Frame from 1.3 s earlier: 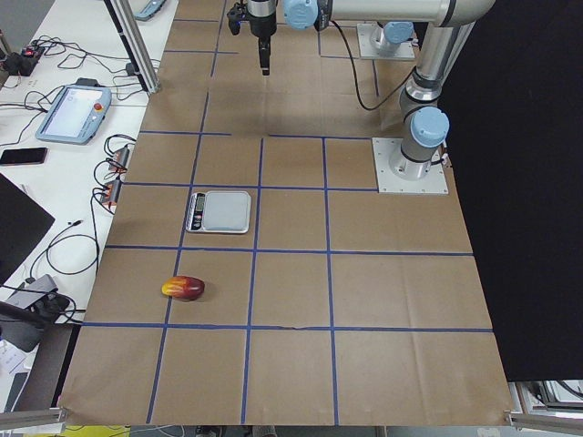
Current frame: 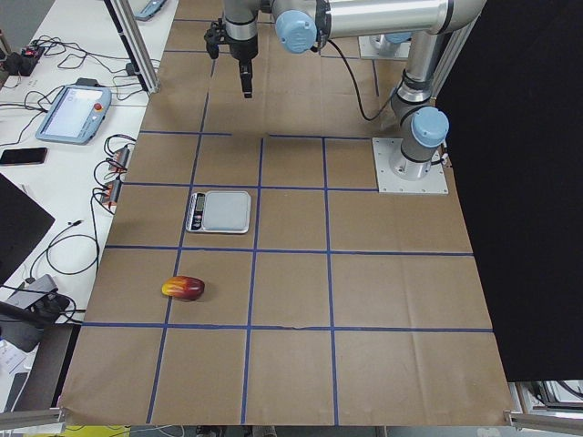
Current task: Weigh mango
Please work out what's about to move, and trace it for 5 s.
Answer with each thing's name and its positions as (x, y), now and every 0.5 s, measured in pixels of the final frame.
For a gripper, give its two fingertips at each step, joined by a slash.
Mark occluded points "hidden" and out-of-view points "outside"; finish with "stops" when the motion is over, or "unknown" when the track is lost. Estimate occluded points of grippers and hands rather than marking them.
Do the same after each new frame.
red and yellow mango: (183, 288) (183, 288) (183, 288) (183, 288) (183, 288) (184, 288) (185, 288) (186, 289) (187, 288) (188, 283) (190, 268)
black robot gripper: (248, 98)/(248, 89) (218, 166)/(219, 152) (187, 233)/(190, 214) (157, 300)/(161, 277) (157, 301)/(161, 278) (161, 300)/(165, 277) (166, 302)/(170, 278) (172, 304)/(175, 279) (179, 304)/(183, 280) (186, 298)/(188, 276) (187, 284)/(190, 262)

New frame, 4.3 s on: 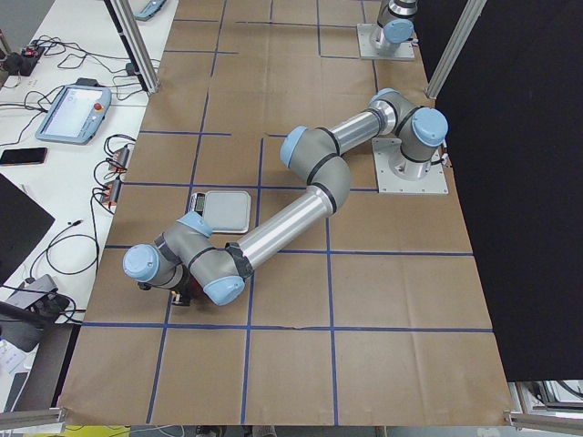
red and yellow mango: (188, 288) (190, 273) (191, 258) (188, 236) (188, 219) (194, 213) (201, 208) (207, 204) (214, 203) stops
black robot gripper: (185, 303)/(188, 280) (187, 289)/(190, 266) (188, 275)/(191, 252) (185, 251)/(188, 229) (186, 234)/(189, 212) (193, 228)/(196, 206) (200, 222)/(203, 201) (207, 217)/(209, 196) (213, 215)/(215, 196) (213, 210)/(215, 192) (211, 203)/(212, 185)

